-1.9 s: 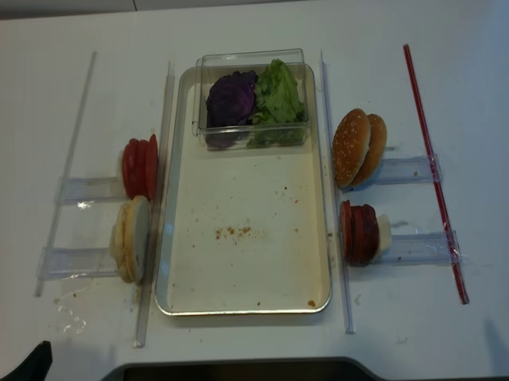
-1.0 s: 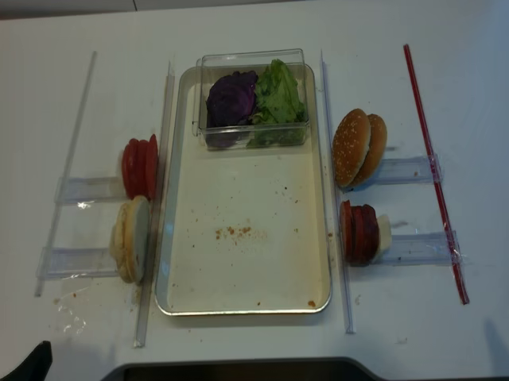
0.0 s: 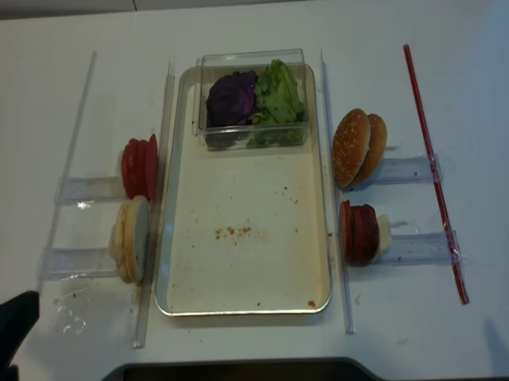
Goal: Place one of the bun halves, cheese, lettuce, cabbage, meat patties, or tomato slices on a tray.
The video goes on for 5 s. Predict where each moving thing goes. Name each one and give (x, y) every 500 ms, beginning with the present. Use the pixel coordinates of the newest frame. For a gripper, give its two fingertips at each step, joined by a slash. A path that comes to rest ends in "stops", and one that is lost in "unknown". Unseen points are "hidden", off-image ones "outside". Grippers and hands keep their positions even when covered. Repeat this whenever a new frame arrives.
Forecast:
black robot gripper: (37, 294)/(32, 292) (78, 254)/(73, 248) (110, 209)/(85, 210) (141, 192)/(109, 193) (151, 200)/(114, 199) (160, 207)/(120, 205) (163, 212)/(124, 210) (163, 215)/(129, 214) (160, 220)/(131, 219) (157, 225)/(129, 224) (150, 225)/(128, 223)

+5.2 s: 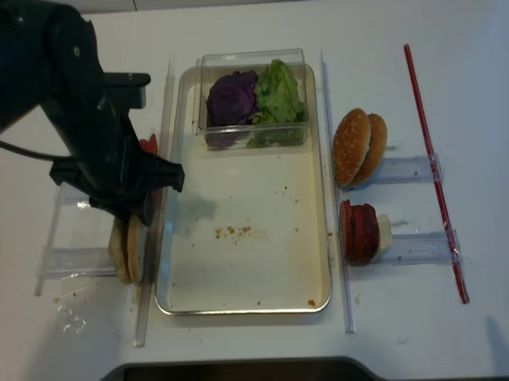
pale bottom bun half: (137, 240) (136, 234) (138, 225) (139, 216) (149, 217) (176, 209) (209, 197) (235, 189) (240, 198) (247, 211) (248, 215)
black robot gripper: (148, 225)/(128, 222) (143, 218)/(124, 212) (143, 209)/(126, 205) (142, 200)/(125, 197) (152, 202)/(134, 199) (177, 192)/(159, 191) (207, 178)/(190, 181) (231, 169)/(215, 176) (233, 181)/(219, 188) (239, 193)/(225, 202) (242, 196)/(227, 206)

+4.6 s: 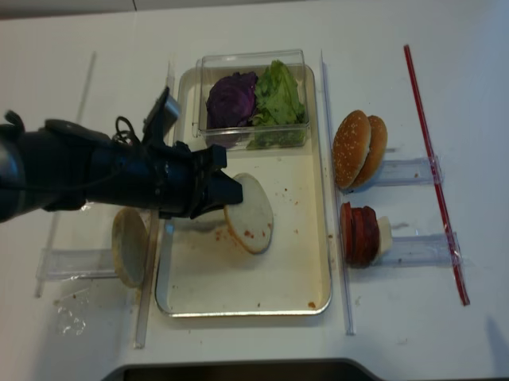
pale bottom bun half: (248, 214) (248, 216) (247, 217) (245, 219) stops
black robot gripper: (241, 196)/(227, 205) (242, 196)/(227, 207) (245, 194)/(226, 208) (250, 188)/(221, 205) (245, 191)/(216, 199) (229, 176)/(198, 179) (183, 155)/(148, 150) (127, 136)/(86, 130) (91, 169)/(55, 172) (73, 246)/(43, 256) (67, 318)/(27, 319)

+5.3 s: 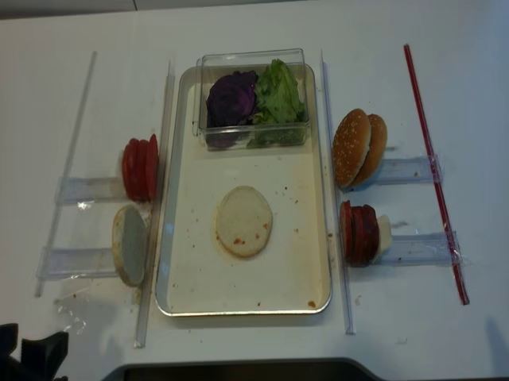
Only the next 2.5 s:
black robot gripper: (66, 334)/(16, 325) (49, 335)/(16, 345) (39, 341)/(28, 344) (33, 338)/(27, 338) stops

